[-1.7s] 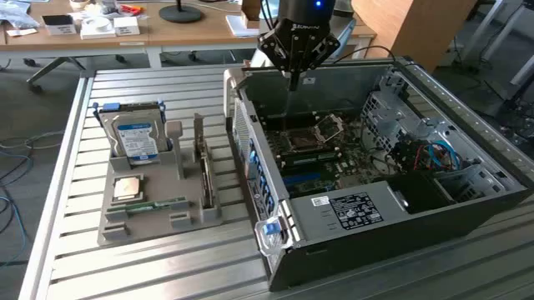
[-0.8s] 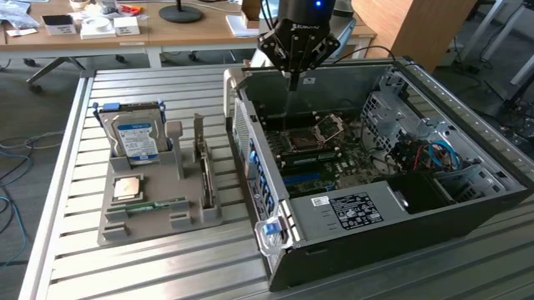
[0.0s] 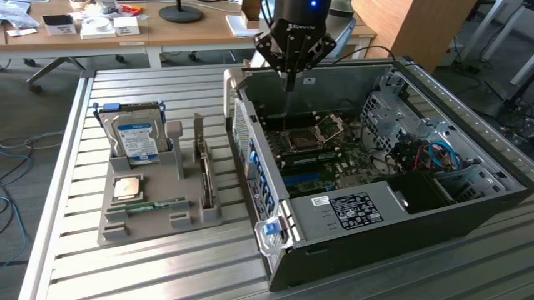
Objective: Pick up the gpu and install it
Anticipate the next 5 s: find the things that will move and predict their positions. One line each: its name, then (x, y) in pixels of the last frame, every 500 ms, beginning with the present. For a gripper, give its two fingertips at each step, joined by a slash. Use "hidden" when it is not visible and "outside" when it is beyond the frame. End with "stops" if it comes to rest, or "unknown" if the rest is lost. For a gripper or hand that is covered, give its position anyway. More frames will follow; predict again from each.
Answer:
gripper: (287, 88)/(287, 88) (282, 88)/(282, 88) (277, 89)/(277, 89) (270, 89)/(270, 89) (262, 90)/(262, 90) (253, 90)/(252, 90) (244, 91)/(244, 91) (236, 91)/(236, 91) (228, 91)/(228, 91) (221, 92)/(221, 92) (213, 92)/(213, 92)

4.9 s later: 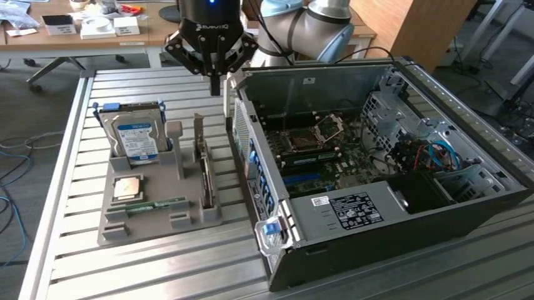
gripper: (215, 92)/(215, 92) (208, 92)/(208, 93) (204, 93)/(203, 93) (203, 93)/(203, 93) (203, 93)/(203, 93) (204, 94)/(203, 94) (204, 96)/(203, 96) (204, 100)/(204, 100) (203, 103)/(203, 103) (201, 105)/(200, 105) (198, 106)/(198, 106)

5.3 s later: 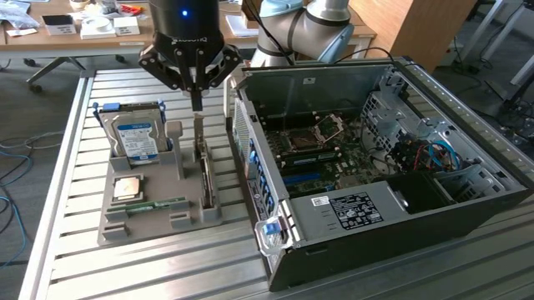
gripper: (197, 107)/(197, 107) (195, 109)/(195, 109) (195, 111)/(194, 111) (195, 112)/(194, 112) (195, 112)/(194, 112) (195, 112)/(194, 112) (197, 112)/(192, 112) (203, 111)/(185, 113) (205, 111)/(183, 113) (206, 114)/(184, 115) (206, 118)/(184, 119)

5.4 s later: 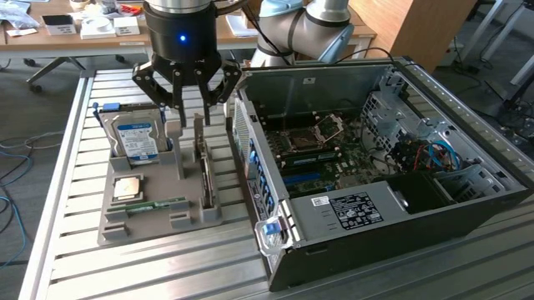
gripper: (206, 122)/(185, 123) (206, 125)/(185, 127) (206, 126)/(185, 127) (206, 126)/(185, 128) (207, 127)/(185, 129) (207, 129)/(186, 131) (207, 130)/(186, 131) stops

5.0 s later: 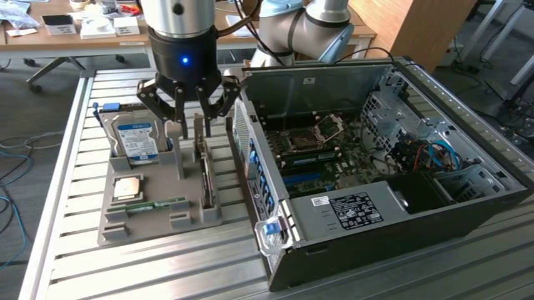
gripper: (207, 133)/(186, 135) (207, 134)/(186, 135) (207, 134)/(187, 135) (207, 134)/(187, 136) (207, 137)/(187, 139) (208, 140)/(188, 142) (208, 142)/(188, 144) stops

